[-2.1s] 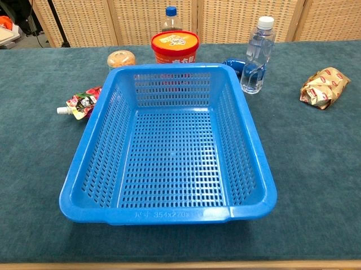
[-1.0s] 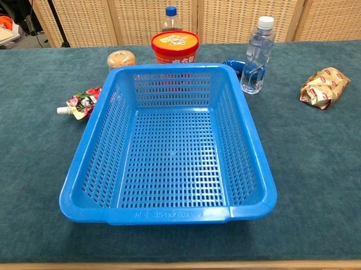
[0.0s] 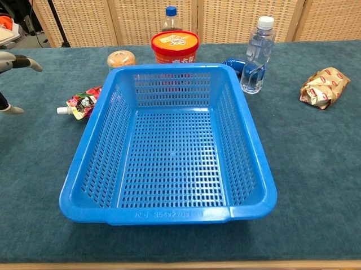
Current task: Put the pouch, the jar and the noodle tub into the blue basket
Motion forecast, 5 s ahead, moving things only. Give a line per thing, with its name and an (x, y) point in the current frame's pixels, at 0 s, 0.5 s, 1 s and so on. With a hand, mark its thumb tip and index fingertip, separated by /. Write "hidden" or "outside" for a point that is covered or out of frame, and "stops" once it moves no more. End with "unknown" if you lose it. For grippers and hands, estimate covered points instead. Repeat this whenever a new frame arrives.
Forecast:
pink and white spouted pouch: (85, 103) (85, 103) (85, 103) (86, 103) (77, 83) (54, 34) (97, 16) (139, 101) (151, 134) (152, 137) (152, 137)
five-fingered robot hand: (22, 111)/(41, 70) (62, 113)/(74, 77) (85, 116)/(99, 82) (94, 119)/(106, 90) (84, 97)/(93, 72) (52, 43)/(59, 20) (91, 25)/(102, 3) (132, 77)/(152, 44) (113, 82)/(138, 39) (85, 68)/(105, 30) (79, 65)/(96, 31)

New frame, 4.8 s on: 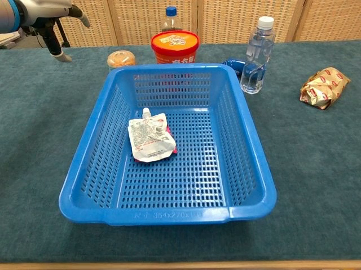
clear jar with teal label: (124, 69) (124, 69) (124, 69) (122, 66) (116, 49) (117, 31) (135, 48) (147, 84) (150, 94) stops
five-fingered robot hand: (71, 60)/(89, 26) (91, 71)/(107, 39) (106, 76)/(122, 44) (111, 76)/(124, 46) (106, 60)/(116, 28) (106, 44)/(116, 6) (119, 61)/(135, 19) (118, 83)/(143, 40) (105, 72)/(129, 30) (116, 54)/(136, 17) (143, 49)/(163, 17)

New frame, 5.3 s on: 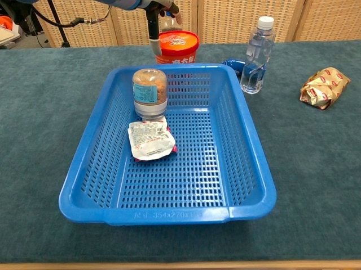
pink and white spouted pouch: (152, 137) (152, 137) (152, 137) (152, 137) (152, 137) (152, 137) (152, 137) (152, 137) (152, 137) (151, 140) (149, 146)
clear jar with teal label: (150, 94) (150, 94) (150, 94) (150, 94) (150, 94) (150, 94) (150, 94) (150, 94) (150, 94) (146, 95) (140, 97)
orange noodle tub with red lid: (175, 60) (176, 59) (177, 59) (177, 58) (177, 58) (177, 59) (178, 42) (194, 25) (177, 17) (174, 64) (194, 150)
five-fingered robot hand: (160, 55)/(180, 24) (162, 64)/(184, 31) (165, 63)/(186, 32) (168, 61)/(186, 32) (168, 59)/(185, 25) (165, 64)/(185, 28) (169, 52)/(184, 13) (184, 33)/(200, 1) (159, 22)/(181, 0) (139, 31)/(167, 0) (99, 56)/(126, 0)

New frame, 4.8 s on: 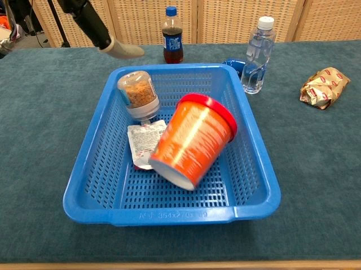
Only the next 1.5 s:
pink and white spouted pouch: (150, 143) (147, 149) stops
orange noodle tub with red lid: (193, 141) (195, 163) stops
five-fingered robot hand: (142, 53)/(172, 0) (34, 60)/(56, 0) outside outside

